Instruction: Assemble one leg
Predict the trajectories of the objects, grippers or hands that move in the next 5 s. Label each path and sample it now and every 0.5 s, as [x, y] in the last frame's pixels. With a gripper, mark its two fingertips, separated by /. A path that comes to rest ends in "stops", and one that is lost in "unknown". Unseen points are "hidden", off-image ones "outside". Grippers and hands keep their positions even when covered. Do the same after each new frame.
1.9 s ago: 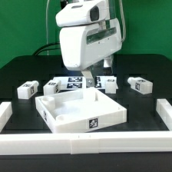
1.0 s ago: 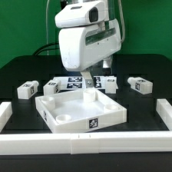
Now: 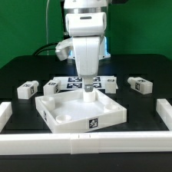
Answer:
white square tabletop: [80, 110] [80, 110] [80, 110] [80, 110] [79, 111] [78, 113] [89, 115] [112, 117] [128, 118] stops
gripper: [89, 89]/[89, 80] [77, 95]/[72, 86] [78, 101]/[73, 91] [77, 106]/[73, 94] [75, 101]/[74, 99] [74, 100]/[74, 99] [90, 101]/[89, 100] [118, 104]/[117, 103] [128, 105]/[128, 104] [129, 110]/[126, 100] [130, 111]/[126, 99]

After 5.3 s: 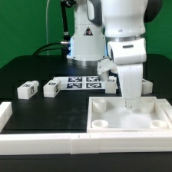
white table leg: [141, 85] [141, 85] [141, 85] [141, 85] [141, 85] [141, 85] [141, 85] [141, 85] [143, 85] [144, 79] [145, 72]
gripper: [130, 104]/[127, 94] [135, 84]/[134, 76] [130, 85]/[138, 77] [132, 82]/[155, 77] [137, 82]/[159, 76] [137, 81]/[158, 75] [133, 84]/[152, 77] [134, 87]/[153, 80] [139, 85]/[148, 82] [140, 85]/[148, 82] [140, 65]/[149, 62]

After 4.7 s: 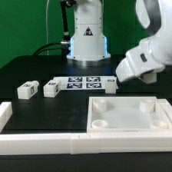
white table leg: [145, 75] [145, 70] [142, 66] [133, 61] [133, 65] [144, 71] [156, 77] [162, 89] [163, 97] [165, 102] [164, 105]
gripper: [140, 78]/[148, 75] [140, 63]/[149, 60] [136, 68]/[145, 65] [127, 62]/[137, 61] [126, 66]/[137, 65] [127, 70]/[138, 69] [149, 80]/[161, 77] [156, 89]/[168, 86] [155, 100]/[167, 97] [157, 106]/[169, 103] [155, 106]/[167, 104]

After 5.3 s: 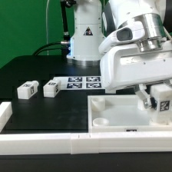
gripper: [154, 106]/[167, 104] [147, 108]/outside [148, 101]/outside [147, 92]/outside [152, 98]/outside [149, 103]/outside [145, 104]/outside [154, 101]/[166, 96] [154, 100]/[170, 99] [156, 99]/[170, 102] [154, 98]/outside

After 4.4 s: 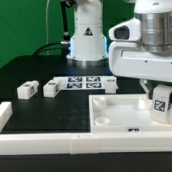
gripper: [156, 99]/[170, 102] [157, 99]/[170, 103] [150, 100]/outside [150, 105]/outside [152, 105]/outside [155, 104]/[170, 101] [154, 102]/[169, 104] [156, 100]/[167, 106] [148, 99]/outside [147, 103]/outside [150, 105]/outside

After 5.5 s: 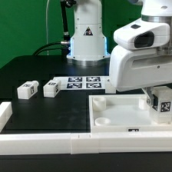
gripper: [156, 104]/[169, 101] [156, 102]/outside [159, 101]/[170, 106] [161, 101]/[169, 107] [154, 99]/outside [149, 104]/outside [155, 105]/outside [155, 105]/[170, 105] [158, 103]/[170, 107] [160, 102]/[168, 108] [154, 100]/outside

